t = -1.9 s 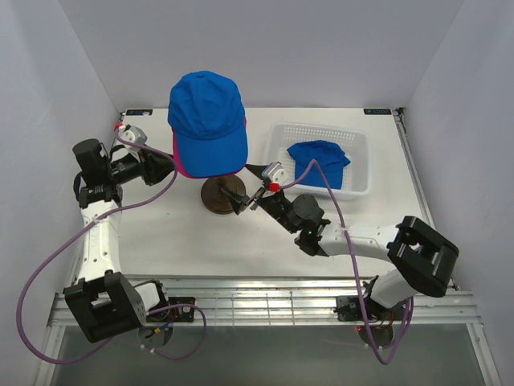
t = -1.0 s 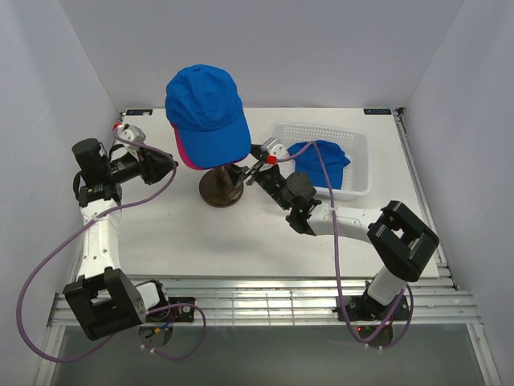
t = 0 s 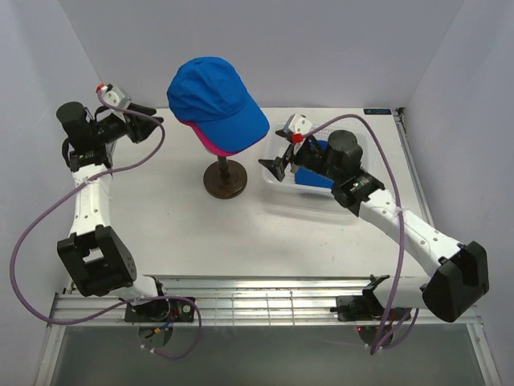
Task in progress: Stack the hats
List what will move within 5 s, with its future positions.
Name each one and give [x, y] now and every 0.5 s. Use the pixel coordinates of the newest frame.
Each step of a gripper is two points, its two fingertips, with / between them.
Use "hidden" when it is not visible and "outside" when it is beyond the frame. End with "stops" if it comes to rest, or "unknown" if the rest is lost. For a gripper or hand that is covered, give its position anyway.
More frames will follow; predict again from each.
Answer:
blue cap: [319, 163] [319, 163] [319, 163] [319, 163] [319, 163] [319, 163] [319, 161] [320, 147] [325, 127] [303, 73] [262, 37]
robot's left gripper: [155, 110]/[162, 118] [151, 85]/[159, 92] [164, 83]/[172, 88] [172, 100]/[179, 104] [163, 101]/[174, 106] [142, 107]/[162, 110] [144, 116]/[165, 122] [154, 119]/[172, 126] [163, 125]/[177, 134] [166, 127]/[178, 140] [167, 133]/[180, 145]
robot's right gripper: [259, 158]/[275, 132] [234, 87]/[258, 66] [216, 105]/[240, 89] [219, 114]/[242, 98] [245, 97]/[275, 80] [324, 132]/[347, 131] [314, 168]/[329, 168] [324, 157]/[324, 157] [333, 124]/[333, 124] [342, 58]/[342, 58] [260, 16]/[260, 16]

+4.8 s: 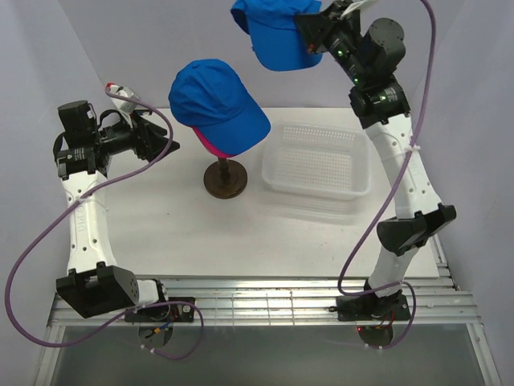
blue cap: [279, 29] [236, 49] [203, 68] [209, 84] [212, 89] stops
robot's left gripper: [167, 130]/[179, 143] [167, 133]/[180, 146] [167, 132]/[179, 145] [160, 122]/[175, 135] [149, 94]/[167, 108] [153, 77]/[170, 94] [169, 82]/[169, 82] [171, 92]/[171, 92] stops
robot's right gripper: [296, 16]/[296, 16] [224, 33]/[224, 33] [215, 61]/[215, 61] [223, 76]/[223, 76] [225, 86]/[225, 86] [225, 87]/[225, 87] [224, 88]/[226, 87] [242, 115]/[258, 96] [233, 142]/[242, 123] [239, 123]/[243, 115] [237, 115]/[237, 115]

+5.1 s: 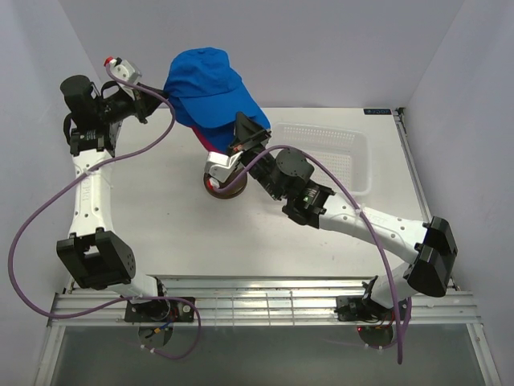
blue cap: [210, 88] [205, 82] [210, 90] [216, 98] [218, 103] [217, 103] [217, 104] [217, 105] [218, 106] [218, 112] [220, 112]
robot's left gripper: [167, 93]/[167, 93] [164, 91]/[164, 91] [166, 104]/[166, 104] [171, 110]/[171, 110] [174, 114]/[174, 114] [170, 117]/[177, 126] [152, 109]/[160, 118] [165, 87]/[172, 94] [173, 95]/[173, 95] [173, 105]/[173, 105] [172, 105]/[172, 105]
robot's right gripper: [235, 113]/[235, 113] [227, 105]/[227, 105] [234, 126]/[234, 126] [241, 132]/[241, 132] [245, 135]/[245, 135] [248, 136]/[249, 135] [250, 137]/[250, 137] [251, 139]/[251, 139] [251, 139]/[251, 139] [245, 148]/[245, 147] [250, 167]/[248, 149]

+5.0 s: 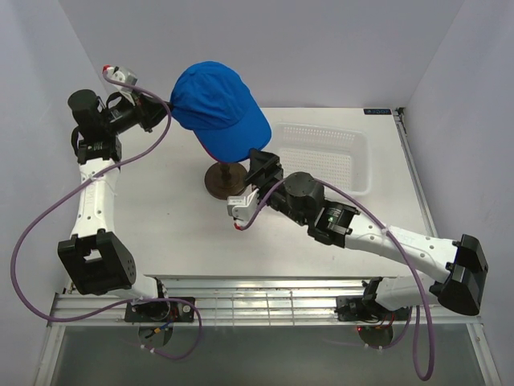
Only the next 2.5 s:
robot's left gripper: [172, 104]/[172, 104] [164, 95]/[173, 101] [146, 85]/[160, 91] [151, 125]/[164, 132] [154, 185]/[170, 189] [152, 200]/[170, 202]
robot's right gripper: [251, 168]/[250, 150] [266, 165]/[273, 141] [286, 105]/[296, 97] [290, 112]/[306, 106] [348, 155]/[373, 159] [361, 169]/[385, 179]

